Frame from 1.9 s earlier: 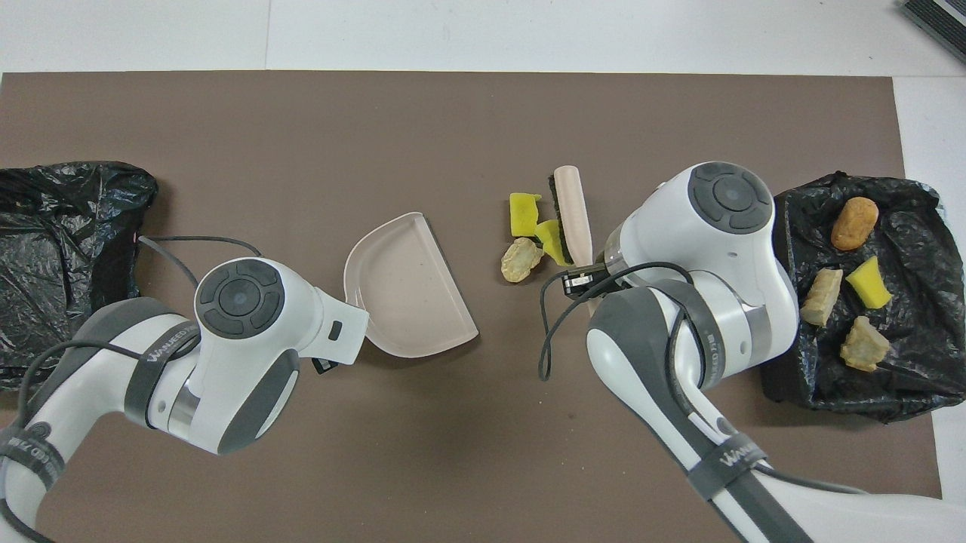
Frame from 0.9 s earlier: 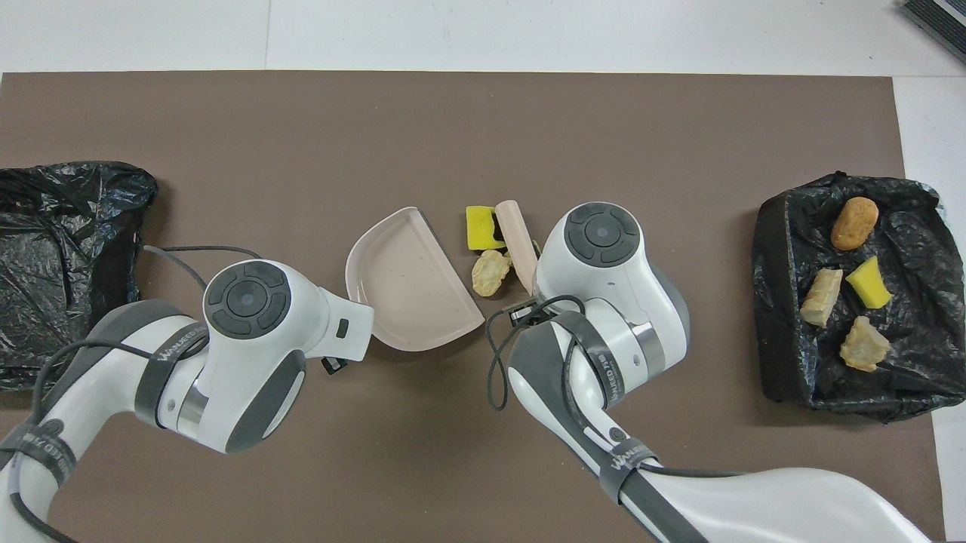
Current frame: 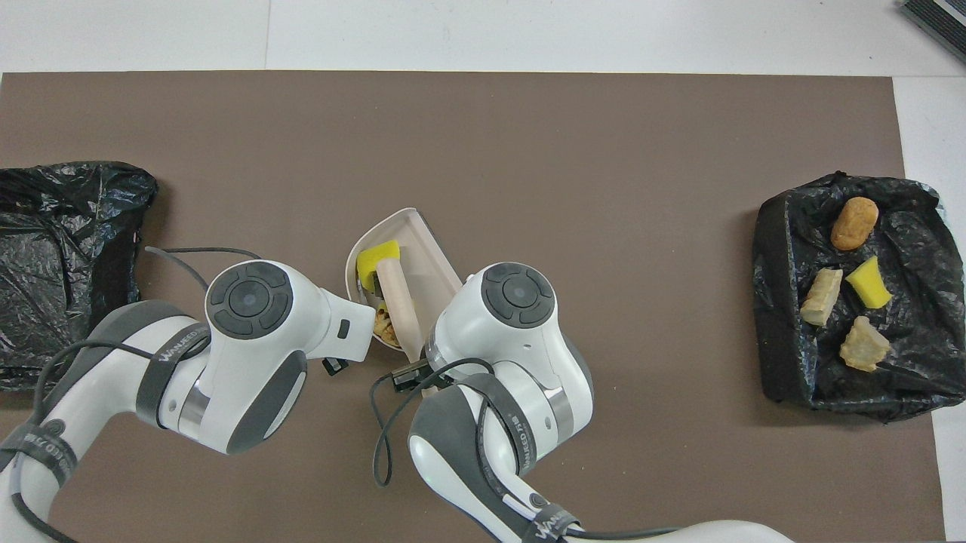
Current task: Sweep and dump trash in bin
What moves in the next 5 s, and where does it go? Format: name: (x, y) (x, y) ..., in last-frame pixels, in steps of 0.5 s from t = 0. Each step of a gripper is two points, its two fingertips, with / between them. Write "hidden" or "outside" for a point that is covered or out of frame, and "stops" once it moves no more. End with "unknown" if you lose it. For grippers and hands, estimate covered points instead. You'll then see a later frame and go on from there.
beige dustpan: (400, 291) (400, 291) (400, 291) (388, 284) (325, 259) (197, 240) (48, 245) (8, 279) hidden hidden hidden
beige hand brush: (412, 347) (439, 338) (462, 339) (494, 341) (523, 375) (480, 433) (473, 452) stops
yellow sponge piece: (377, 262) (383, 270) (391, 275) (381, 268) (318, 244) (188, 221) (33, 215) hidden hidden (14, 285) (14, 285)
yellow and green sponge piece: hidden (409, 303) (430, 308) (428, 301) (372, 272) (253, 242) (83, 238) hidden (2, 297) hidden hidden
tan food scrap: (386, 321) (399, 318) (414, 314) (405, 308) (350, 282) (231, 258) (63, 261) hidden hidden (68, 294) (67, 295)
robot's left gripper: (331, 338)/(321, 322) (331, 338)/(321, 322) (331, 338)/(321, 322) (330, 338)/(320, 322) (265, 317)/(251, 302) (125, 310)/(106, 297) outside outside outside outside outside
robot's right gripper: (433, 381)/(419, 385) (469, 372)/(454, 376) (481, 382)/(466, 386) (520, 375)/(504, 378) (539, 414)/(522, 415) (488, 478)/(472, 480) (485, 494)/(466, 496) (515, 459)/(453, 463) (582, 393)/(512, 404) (729, 293)/(657, 316) (847, 250)/(765, 270)

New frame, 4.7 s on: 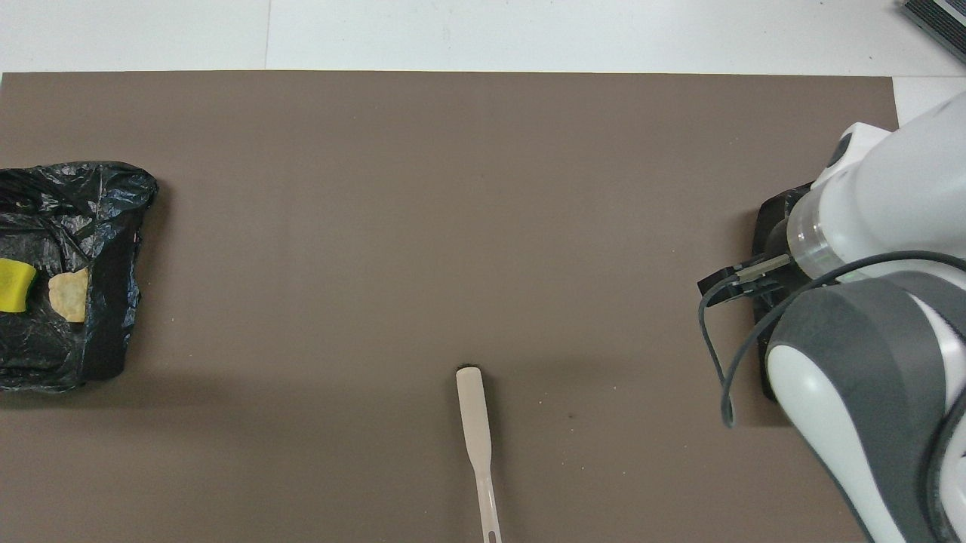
beige dustpan: hidden hidden (6, 226) (59, 210) (177, 197) (319, 188) (439, 221) (459, 208) (475, 213) stops
robot's left gripper: outside outside outside outside (121, 275)/(95, 266) (306, 258)/(282, 255) (446, 284)/(425, 284) (467, 264)/(447, 264) (485, 269)/(466, 270) (496, 267)/(458, 270) (451, 236)/(393, 248)
robot's right gripper: (787, 269)/(712, 293) (886, 245)/(799, 256) (922, 246)/(836, 247) (949, 248)/(861, 250) (935, 256)/(851, 257) stops

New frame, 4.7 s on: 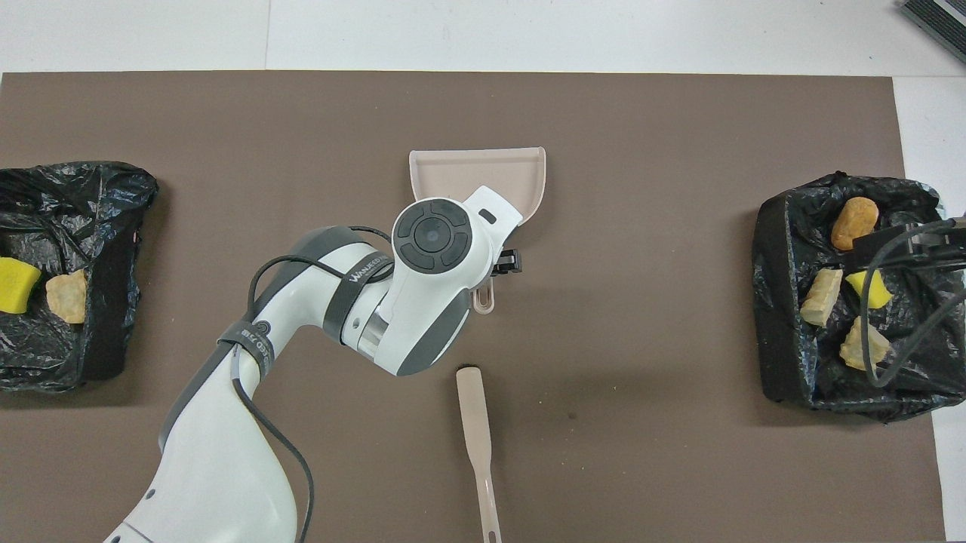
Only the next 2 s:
robot's left gripper: (498, 264)/(444, 269) (405, 221)/(343, 235) (266, 235)/(195, 241) (161, 270)/(85, 268) (85, 281)/outside

